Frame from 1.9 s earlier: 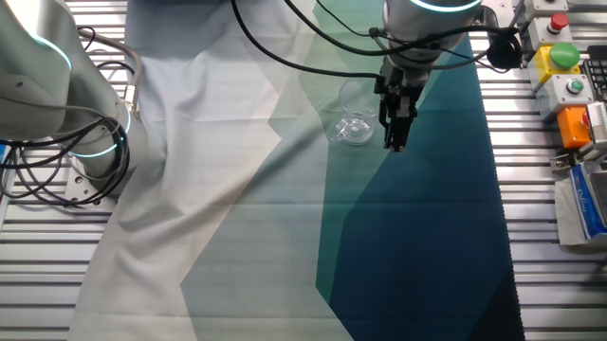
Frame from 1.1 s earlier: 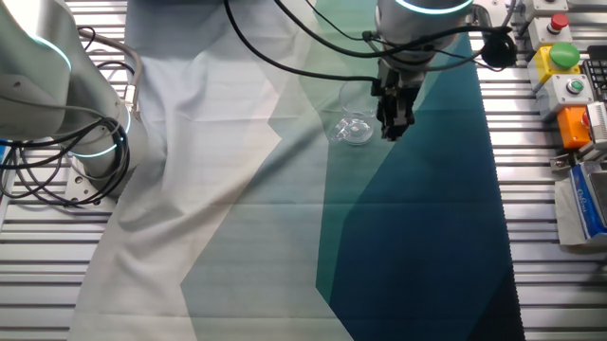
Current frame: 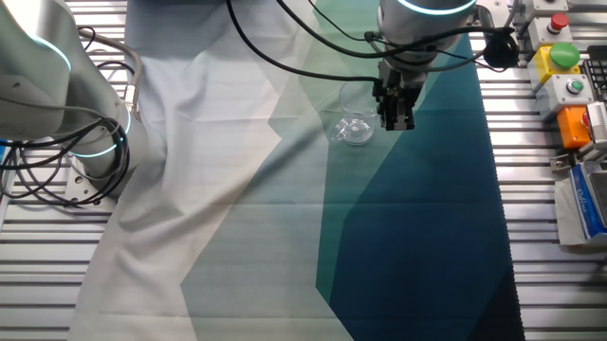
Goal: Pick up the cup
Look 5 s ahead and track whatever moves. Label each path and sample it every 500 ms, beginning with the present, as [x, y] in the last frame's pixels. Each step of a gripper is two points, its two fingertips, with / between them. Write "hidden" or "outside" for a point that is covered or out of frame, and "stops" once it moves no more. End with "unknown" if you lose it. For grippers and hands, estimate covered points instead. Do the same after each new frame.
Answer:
gripper: [387, 123]/[387, 123] [386, 123]/[386, 123] [386, 123]/[386, 123] [386, 123]/[386, 123] [385, 125]/[385, 125] [398, 130]/[398, 130] [391, 119]/[391, 119] [387, 115]/[387, 115] stops

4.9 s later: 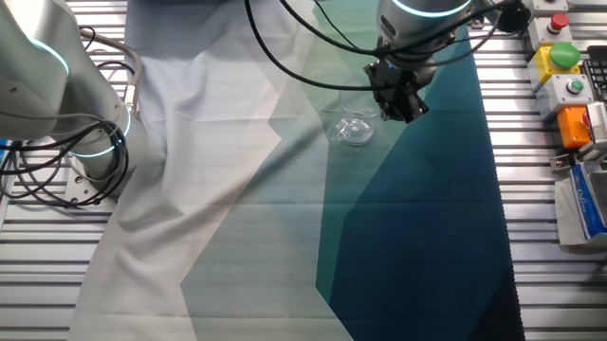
gripper: [387, 116]/[387, 116] [375, 102]/[376, 103] [365, 92]/[379, 108] [352, 79]/[383, 111] [345, 82]/[381, 116] [342, 82]/[378, 116] stops

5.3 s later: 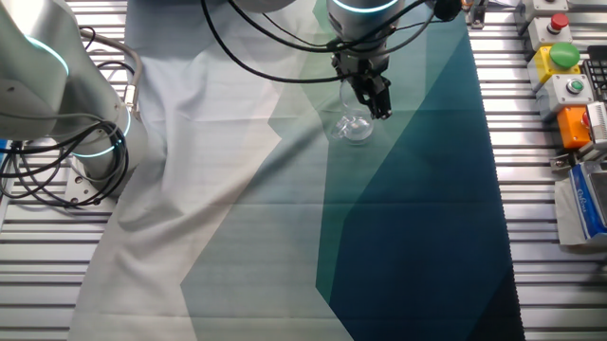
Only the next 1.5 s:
clear cup with handle: [358, 110] [357, 101] [351, 95] [352, 95]
gripper: [348, 79]/[376, 113] [343, 67]/[372, 105] [342, 61]/[372, 100] [343, 61]/[371, 99]

